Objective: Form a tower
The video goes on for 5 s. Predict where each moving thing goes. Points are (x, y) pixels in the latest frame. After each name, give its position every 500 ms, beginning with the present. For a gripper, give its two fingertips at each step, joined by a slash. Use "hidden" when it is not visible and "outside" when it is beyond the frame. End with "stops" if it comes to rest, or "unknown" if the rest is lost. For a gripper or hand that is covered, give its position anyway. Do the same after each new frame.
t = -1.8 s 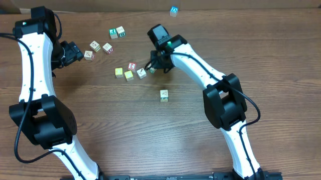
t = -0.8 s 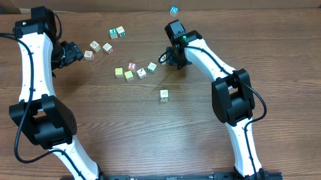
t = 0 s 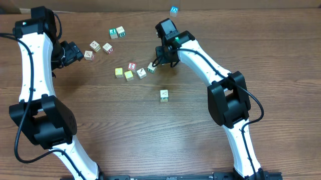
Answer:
white picture block: (165, 60) (165, 60) hidden hidden hidden hidden (172, 69) (172, 69) (172, 70) (174, 71) hidden
robot's right gripper: (163, 58)/(168, 57) (160, 57)/(169, 55) (160, 58)/(168, 56) (166, 65)/(172, 63) (165, 68)/(178, 65) (167, 67)/(178, 66) (165, 67)/(179, 66) (169, 67)/(177, 66) (169, 67)/(176, 67) (172, 68)/(178, 68) (171, 61)/(178, 61)

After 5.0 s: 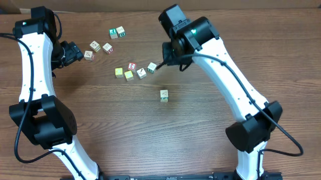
white picture block: hidden (176, 75) (166, 84) (164, 87) (164, 88) (164, 89) (164, 89) stops
robot's right gripper: (171, 61)/(178, 61) (175, 73)/(182, 73) (161, 82)/(168, 82) (163, 86)/(169, 86) (163, 86)/(169, 86) (164, 87)/(170, 86) (164, 89)/(170, 88) stops

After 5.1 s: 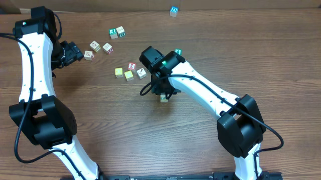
robot's right gripper: (162, 90)/(169, 90) (162, 91)/(170, 91) (162, 91)/(169, 91) (162, 92)/(169, 92) (157, 93)/(174, 92) (153, 91)/(176, 91) (152, 90)/(176, 89) (153, 89)/(177, 88) (153, 88)/(176, 87) (154, 76)/(171, 76) (166, 46)/(180, 49)

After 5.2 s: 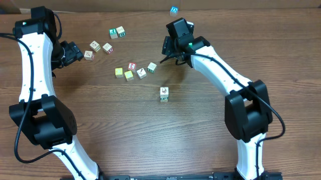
robot's right gripper: (167, 46)/(183, 50) (170, 51)/(185, 55) (175, 51)/(184, 53) (176, 51)/(182, 51) (180, 56)/(185, 56) (179, 71)/(184, 71) (181, 74)/(185, 74) (182, 72)/(187, 72) (182, 73)/(189, 73) (181, 73)/(190, 74) (183, 77)/(191, 77)

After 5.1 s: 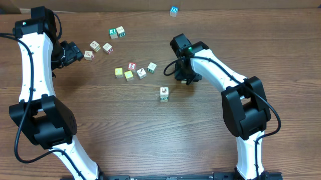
green number 4 block: (184, 79) (184, 79) (184, 79) (184, 79) (185, 75) (180, 73) (170, 79) (166, 84) (165, 87) stops
robot's right gripper: (183, 78)/(191, 78) (182, 78)/(191, 78) (183, 77)/(190, 78) (183, 77)/(189, 77) (185, 77)/(190, 77) (179, 66)/(184, 66) (167, 77)/(172, 77) (164, 85)/(169, 85) stops

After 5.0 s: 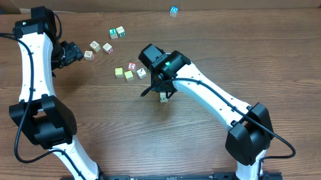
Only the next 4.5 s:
robot's right gripper: (163, 86)/(168, 86) (163, 86)/(168, 86) (163, 86)/(168, 86) (163, 86)/(168, 86) (163, 86)/(168, 86) (162, 87)/(169, 86) (163, 87)/(170, 87) (163, 88)/(169, 88) (154, 88)/(177, 88) (154, 78)/(179, 80)

